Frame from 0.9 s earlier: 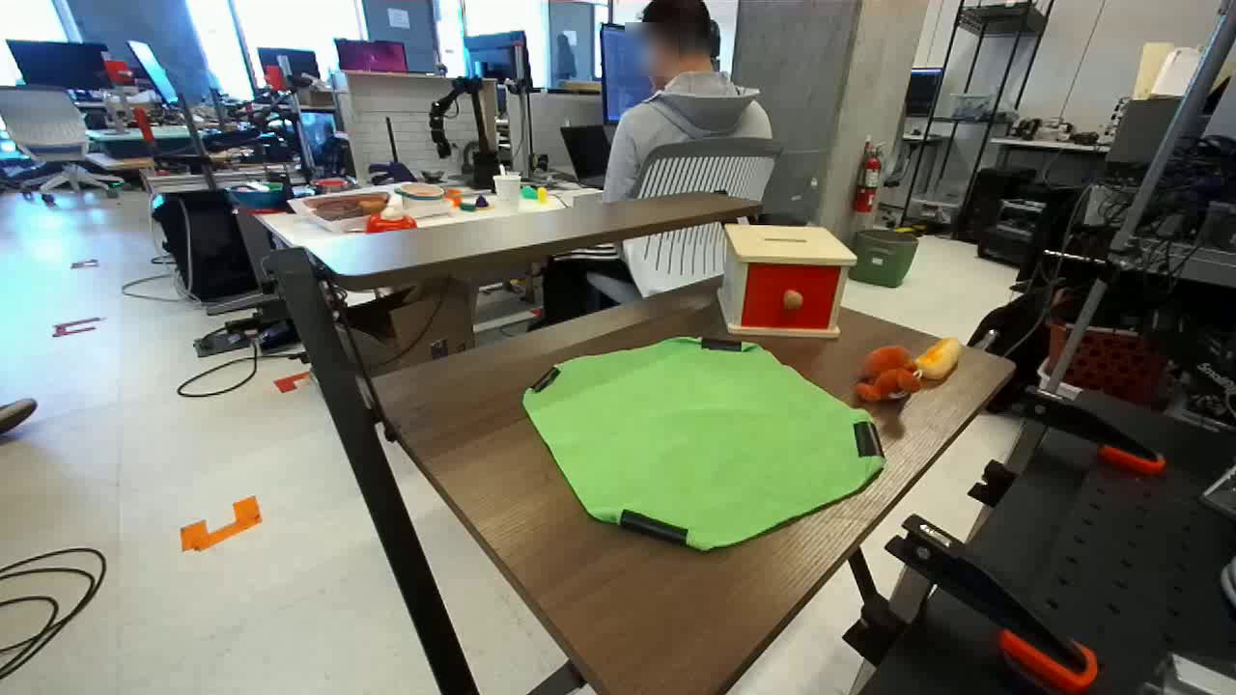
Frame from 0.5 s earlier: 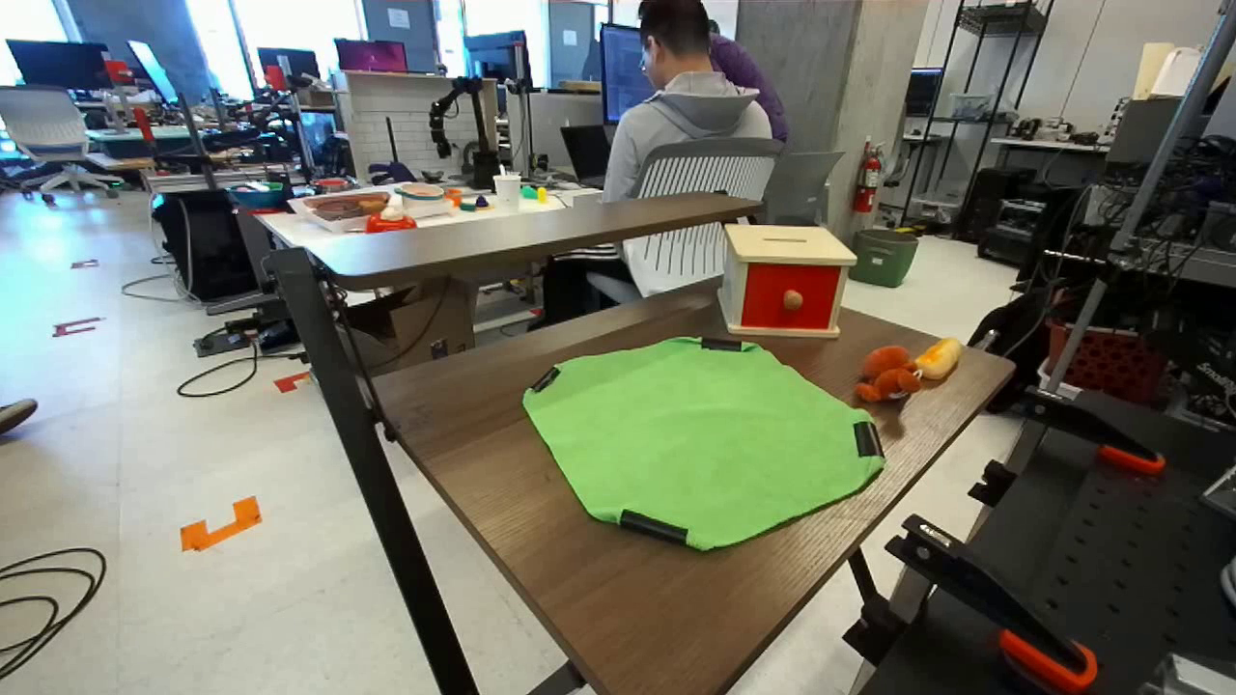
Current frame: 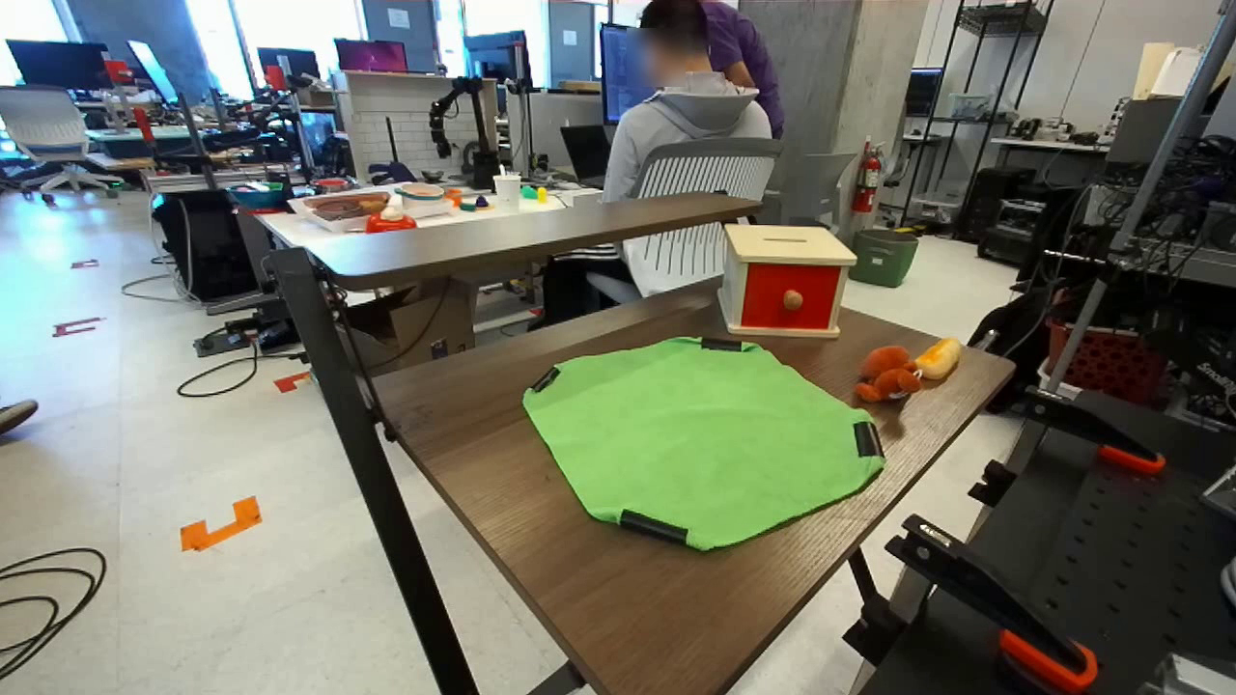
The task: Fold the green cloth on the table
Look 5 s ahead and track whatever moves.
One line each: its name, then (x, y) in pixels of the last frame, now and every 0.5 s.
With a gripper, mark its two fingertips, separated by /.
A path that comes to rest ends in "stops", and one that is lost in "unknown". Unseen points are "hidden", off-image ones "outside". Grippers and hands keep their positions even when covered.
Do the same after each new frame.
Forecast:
green cloth: (701, 438) (701, 438) (701, 438) (701, 438) (701, 438) (700, 439) (696, 444) (692, 448) (691, 441) (677, 419) (660, 398)
gripper: outside outside (995, 275)/(1009, 326) (873, 409)/(849, 490) (792, 464)/(752, 558) (715, 474)/(673, 569) (680, 508)/(649, 587) (656, 529)/(647, 550) (640, 510)/(635, 521) (605, 387)/(599, 395) (659, 319)/(654, 323)

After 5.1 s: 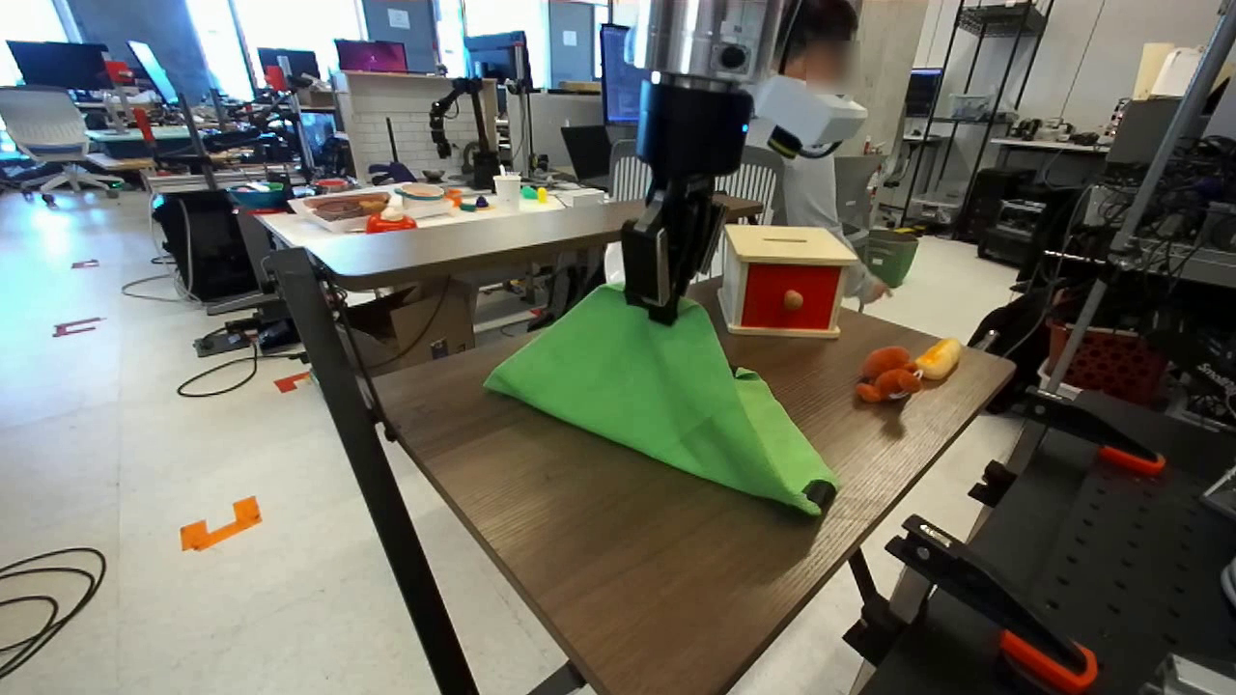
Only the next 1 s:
green cloth: (659, 396) (675, 416) (684, 424)
gripper: (665, 320)/(660, 324) (697, 358)/(692, 362) (709, 386)/(705, 389)

